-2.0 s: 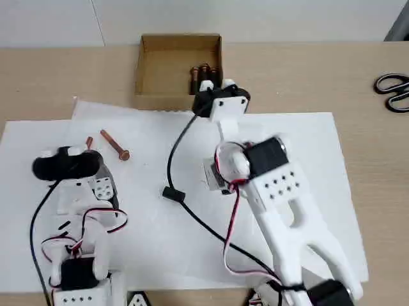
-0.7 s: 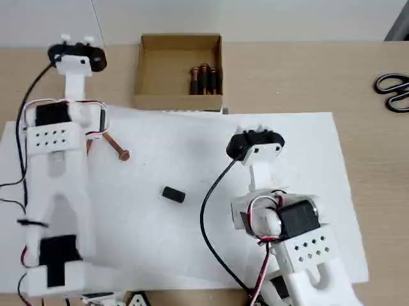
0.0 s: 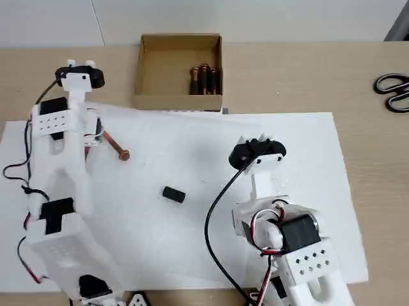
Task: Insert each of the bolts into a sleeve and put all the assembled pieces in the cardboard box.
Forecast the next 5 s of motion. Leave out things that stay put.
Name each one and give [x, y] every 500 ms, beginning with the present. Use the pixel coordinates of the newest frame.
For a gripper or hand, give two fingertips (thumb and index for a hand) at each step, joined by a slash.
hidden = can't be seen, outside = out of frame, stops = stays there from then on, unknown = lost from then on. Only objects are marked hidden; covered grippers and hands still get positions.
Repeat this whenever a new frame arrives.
copper bolt: [85, 156] [85, 156] hidden hidden [90, 144] [103, 145] [106, 145] [105, 148] [99, 155] [94, 162] [92, 167]
left gripper: [79, 149]/[96, 147] [77, 152]/[90, 152] [76, 156]/[87, 155] [76, 156]/[85, 154] [85, 143]/[92, 138] [99, 150]/[99, 141] [101, 149]/[101, 141] [98, 150]/[99, 139] [90, 152]/[93, 133] [82, 154]/[87, 127] [74, 154]/[82, 133]

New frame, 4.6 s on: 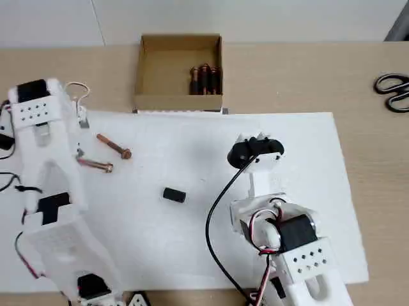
copper bolt: [93, 164] [91, 167] [90, 171] [88, 173] [88, 173] [88, 173] [88, 173] [88, 173] [89, 171] [91, 168] [98, 160]
copper bolt: [115, 147] [115, 146] [116, 146] [116, 146] [116, 146] [116, 146] [116, 146] [116, 146] [117, 144] [119, 141] [120, 138]
left gripper: [80, 155]/[86, 126] [72, 153]/[81, 135] [65, 152]/[76, 145] [59, 150]/[73, 154] [63, 145]/[76, 161] [79, 153]/[92, 170] [88, 160]/[99, 177] [90, 164]/[99, 182] [94, 164]/[101, 180] [99, 162]/[104, 177] [108, 157]/[112, 170]

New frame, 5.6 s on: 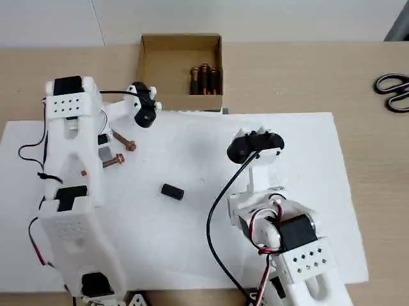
copper bolt: [103, 165] [103, 165] [102, 164] hidden hidden [105, 125] [122, 149] [139, 173] [164, 185] [169, 180] [182, 198]
black sleeve: hidden hidden hidden hidden hidden [245, 205] [223, 204] [202, 203] [194, 203] [190, 205] [194, 208]
left gripper: [104, 146]/[109, 160] [105, 155]/[111, 169] [107, 157]/[112, 166] [109, 143]/[113, 152] [104, 130]/[112, 136] [99, 118]/[110, 120] [113, 141]/[123, 139] [127, 164]/[135, 157] [153, 175]/[162, 168] [159, 172]/[168, 164] [173, 190]/[184, 187]
right gripper: [242, 207]/[253, 204] [242, 207]/[253, 204] [242, 207]/[253, 204] [242, 207]/[253, 204] [238, 205]/[251, 201] [234, 202]/[247, 196] [214, 203]/[227, 194] [194, 205]/[206, 193] [186, 207]/[197, 191] [181, 208]/[193, 194] [184, 209]/[194, 195]

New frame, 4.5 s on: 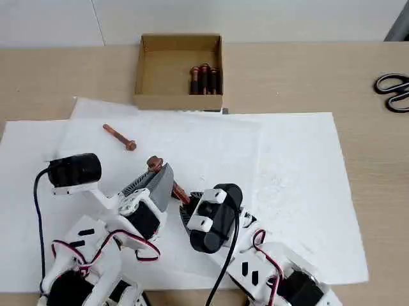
copper bolt: [169, 180] [182, 198] [190, 206] [202, 200] [218, 190] [235, 180] [230, 139] [225, 98] [214, 81] [201, 80] [187, 80]
black sleeve: [190, 205] [194, 208] [195, 209] [205, 203] [221, 194] [237, 184] [232, 142] [226, 100] hidden hidden hidden
left gripper: [159, 172]/[168, 164] [173, 190]/[184, 187] [182, 202]/[193, 200] [171, 199]/[181, 197] [148, 189]/[157, 188] [125, 179]/[132, 178] [128, 181]/[135, 181] [131, 183]/[137, 184] stops
right gripper: [181, 208]/[193, 194] [184, 209]/[194, 195] [185, 209]/[195, 195] [194, 202]/[205, 190] [209, 191]/[222, 181] [224, 179]/[238, 172] [220, 140]/[234, 134] [217, 101]/[230, 96] [208, 86]/[220, 82] [196, 88]/[208, 84] [185, 88]/[197, 84]

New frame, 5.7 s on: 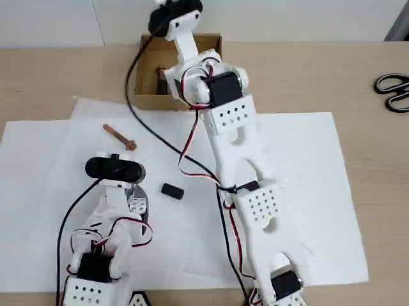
black sleeve: [173, 191] [173, 191] [173, 191] [173, 191] [173, 191] [173, 191] [168, 201] [154, 232] [139, 270] [133, 289] [133, 289]
left gripper: [132, 184]/[139, 185] [97, 178]/[103, 178] [66, 179]/[73, 178] [61, 182]/[68, 181] [63, 189]/[71, 187] stops
right gripper: [176, 87]/[192, 82] [184, 98]/[202, 92] [200, 140]/[217, 133] [197, 183]/[210, 172] [187, 191]/[201, 174] [172, 196]/[191, 175] [164, 200]/[183, 179] [163, 200]/[181, 179] [163, 198]/[182, 176] [165, 194]/[186, 172] [173, 185]/[198, 161]

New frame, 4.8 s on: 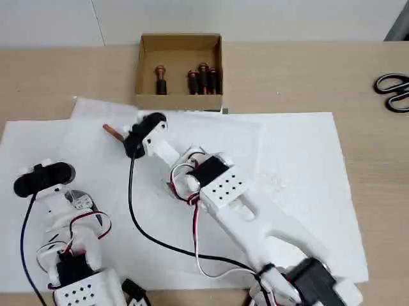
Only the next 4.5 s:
black sleeve: [133, 289] [133, 289] [133, 289] hidden hidden hidden [209, 178] [209, 178] hidden [209, 178]
right gripper: [168, 188]/[190, 168] [181, 180]/[211, 152] [203, 161]/[239, 136] [233, 145]/[275, 126] [241, 154]/[284, 139] [243, 154]/[285, 140] [244, 153]/[286, 139] [236, 157]/[277, 142] [201, 162]/[240, 146] [193, 154]/[228, 138]
human hand: outside outside outside [116, 266]/[126, 251] [123, 247]/[134, 237] [169, 190]/[188, 190] [157, 164]/[180, 162] outside outside outside

